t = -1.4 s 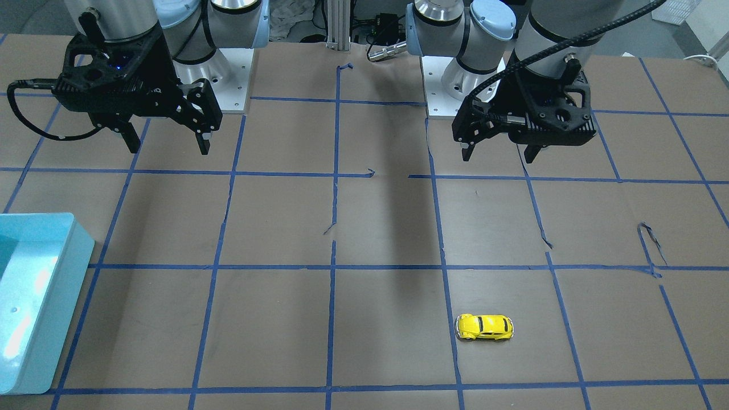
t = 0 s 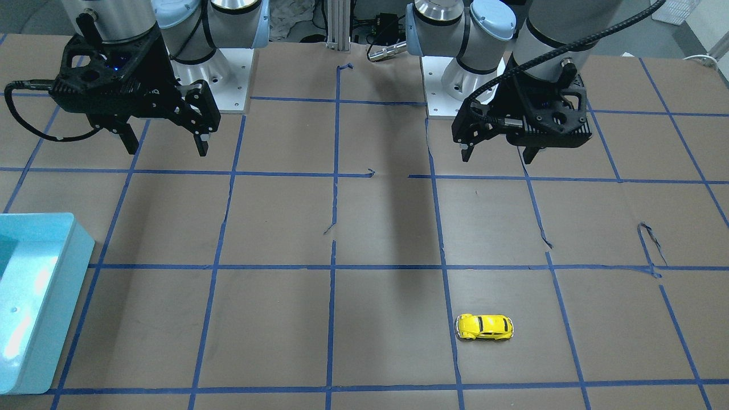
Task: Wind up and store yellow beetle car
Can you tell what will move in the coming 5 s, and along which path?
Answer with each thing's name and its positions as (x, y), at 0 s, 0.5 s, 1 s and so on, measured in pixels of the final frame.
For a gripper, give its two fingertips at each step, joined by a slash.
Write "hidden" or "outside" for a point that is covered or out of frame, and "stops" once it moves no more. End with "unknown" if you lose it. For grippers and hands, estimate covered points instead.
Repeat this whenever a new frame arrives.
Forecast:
robot's left gripper: (522, 160)/(466, 158) (523, 160)/(467, 159) (523, 160)/(468, 159) (525, 160)/(470, 159) (527, 160)/(471, 159) (528, 161)/(472, 160) (553, 185)/(502, 196) (543, 219)/(520, 252) (514, 254)/(511, 295) (495, 282)/(500, 325) (491, 302)/(495, 346)

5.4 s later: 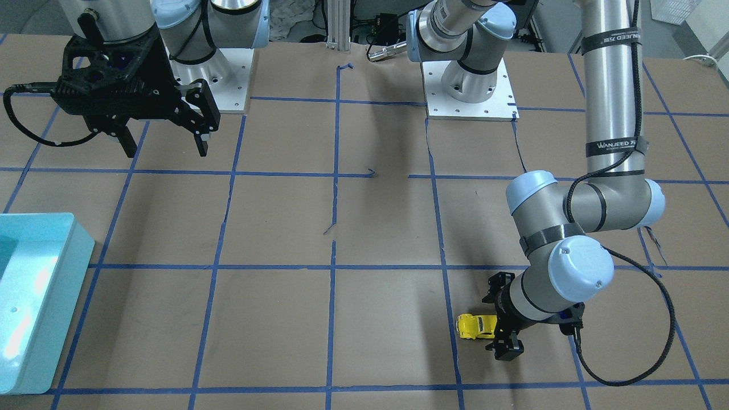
yellow beetle toy car: (485, 327) (485, 327) (484, 328) (442, 325) (419, 323) (430, 324) (456, 327) (481, 330) (507, 330) (513, 329) (405, 329)
robot's left gripper: (486, 303)/(490, 346) (484, 304)/(488, 344) (484, 317)/(486, 337) (443, 315)/(446, 336) (416, 310)/(418, 331) (421, 314)/(423, 335) (447, 320)/(449, 341) (478, 320)/(481, 340) (504, 320)/(507, 341) (529, 320)/(532, 340) (534, 315)/(539, 347)

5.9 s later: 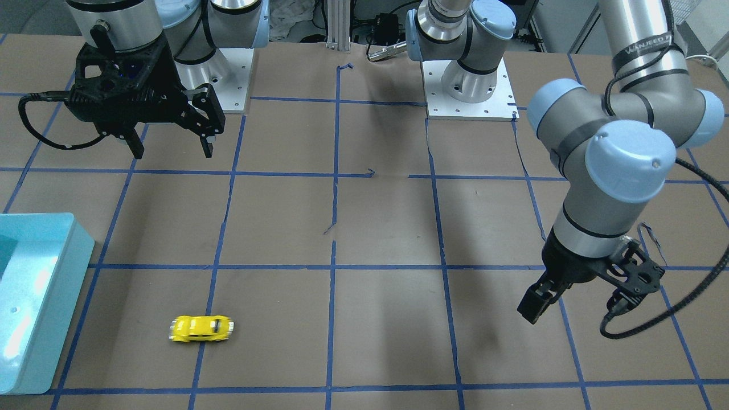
yellow beetle toy car: (202, 328) (143, 329) (105, 329) (105, 329) (105, 329) (105, 329) (105, 326) (104, 321) (104, 315) (74, 309) (32, 303)
robot's left gripper: (560, 287)/(530, 319) (557, 245)/(508, 262) (542, 208)/(493, 220) (521, 170)/(471, 172) (512, 160)/(463, 162) (527, 169)/(477, 172) (526, 167)/(475, 167) (530, 166)/(478, 167) (530, 166)/(478, 166) (533, 162)/(480, 163) (540, 162)/(487, 164)
robot's right gripper: (208, 154)/(145, 155) (204, 156)/(140, 159) (219, 181)/(160, 190) (179, 239)/(126, 272) (129, 267)/(99, 315) (114, 288)/(99, 335) (112, 294)/(104, 338) (112, 297)/(104, 339) (112, 305)/(107, 327) (98, 283)/(90, 306) (10, 278)/outside

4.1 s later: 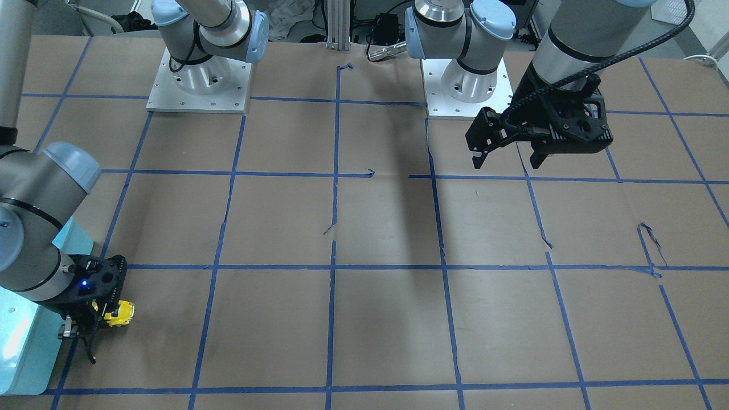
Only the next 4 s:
yellow beetle toy car: (104, 313) (62, 307) (20, 301) (2, 304) (5, 314) stops
robot's right gripper: (111, 301)/(105, 323) (79, 280)/(70, 303) outside outside outside (8, 241)/outside (134, 209)/(79, 249) (181, 175)/(118, 187) (206, 147)/(142, 150)

